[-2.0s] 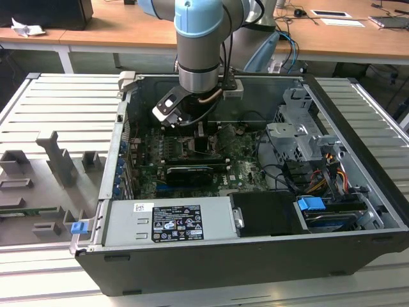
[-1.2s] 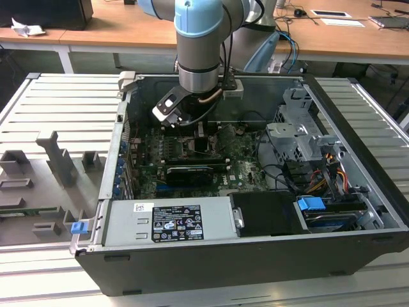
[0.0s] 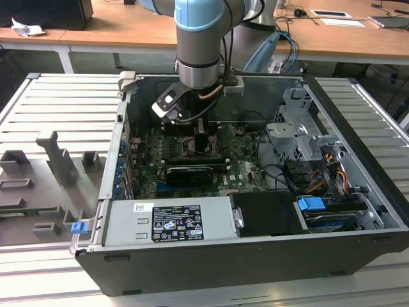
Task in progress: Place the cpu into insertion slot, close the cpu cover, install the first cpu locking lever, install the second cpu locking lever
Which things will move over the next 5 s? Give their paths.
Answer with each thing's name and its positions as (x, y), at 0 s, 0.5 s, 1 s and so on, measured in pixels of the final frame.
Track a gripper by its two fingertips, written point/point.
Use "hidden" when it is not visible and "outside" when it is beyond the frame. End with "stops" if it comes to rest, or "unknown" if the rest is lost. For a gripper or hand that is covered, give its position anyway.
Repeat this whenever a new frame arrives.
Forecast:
gripper: (200, 154)/(198, 139) (199, 144)/(199, 144) (199, 143)/(199, 143) (199, 142)/(199, 142) (199, 142)/(199, 142) (199, 140)/(199, 140) (199, 137)/(199, 137) (200, 133)/(200, 132) (200, 129)/(200, 129) (204, 129)/(204, 128) (208, 128)/(208, 128)

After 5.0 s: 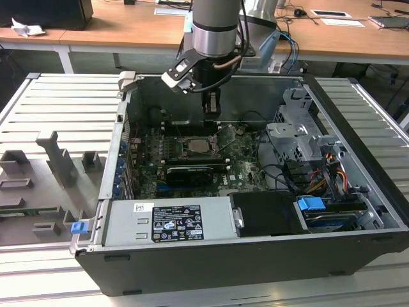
gripper: (208, 128)/(208, 128) (211, 128)/(211, 128) (214, 128)/(214, 128) (216, 128)/(216, 128) (220, 128)/(220, 128) (224, 128)/(224, 128) (227, 128)/(227, 128) (229, 128)/(229, 128) (233, 128)/(233, 128) (237, 128)/(237, 128) (242, 129)/(242, 129)

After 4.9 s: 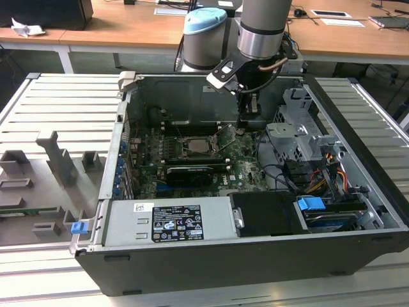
gripper: (242, 128)/(242, 128) (241, 130)/(241, 130) (241, 133)/(241, 133) (237, 134)/(237, 133) (234, 134)/(234, 134) (232, 134)/(232, 134) (230, 134)/(230, 134) stops

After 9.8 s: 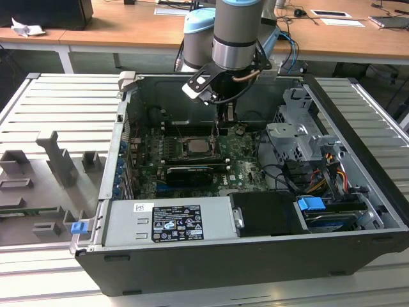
metal CPU socket cover: (213, 135) (211, 136) (205, 138) (201, 144) stops
gripper: (222, 136)/(222, 135) (222, 136)/(221, 136) (220, 136)/(220, 136) (219, 136)/(219, 136) (216, 137)/(216, 137) (216, 137)/(216, 137) (214, 138)/(214, 138) (209, 138)/(209, 138) (206, 139)/(206, 138) (203, 139)/(203, 138) (200, 139)/(199, 139)

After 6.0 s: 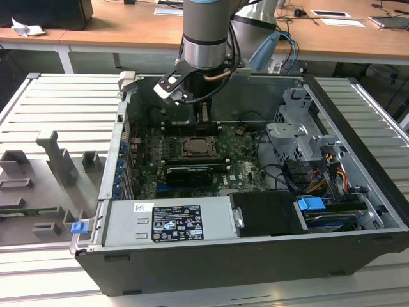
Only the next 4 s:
gripper: (200, 137)/(200, 137) (200, 136)/(200, 136) (200, 133)/(200, 133) (200, 129)/(200, 129) (201, 125)/(201, 125) stops

